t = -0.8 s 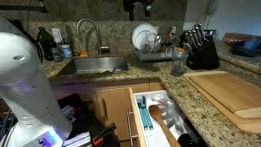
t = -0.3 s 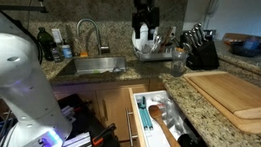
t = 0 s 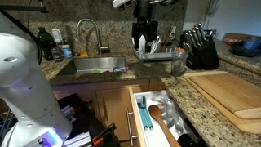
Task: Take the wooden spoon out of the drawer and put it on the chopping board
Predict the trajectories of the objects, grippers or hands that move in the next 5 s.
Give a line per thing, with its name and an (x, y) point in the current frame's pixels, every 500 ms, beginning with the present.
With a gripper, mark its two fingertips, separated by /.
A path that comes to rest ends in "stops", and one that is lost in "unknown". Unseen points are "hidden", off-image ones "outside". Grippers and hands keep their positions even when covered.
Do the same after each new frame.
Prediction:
gripper: (147, 52)/(136, 49) (146, 73)/(140, 66) (140, 93)/(140, 84) (142, 110)/(151, 100) (140, 119)/(154, 111) (147, 137)/(168, 131) (154, 136)/(174, 130) (167, 132)/(180, 120) (153, 137)/(168, 128) (159, 141)/(175, 133) (159, 144)/(176, 137)

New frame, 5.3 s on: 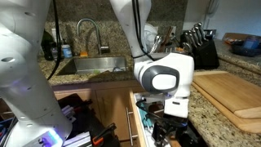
wooden spoon: (166, 129) (165, 129) (162, 130) (185, 125) (211, 115) (239, 87) (244, 66) (247, 52) (249, 59) (250, 65) (248, 65)
gripper: outside/(176, 141) outside/(173, 142) outside/(168, 145) outside/(177, 145) (212, 129)/(219, 126) outside outside outside outside outside outside

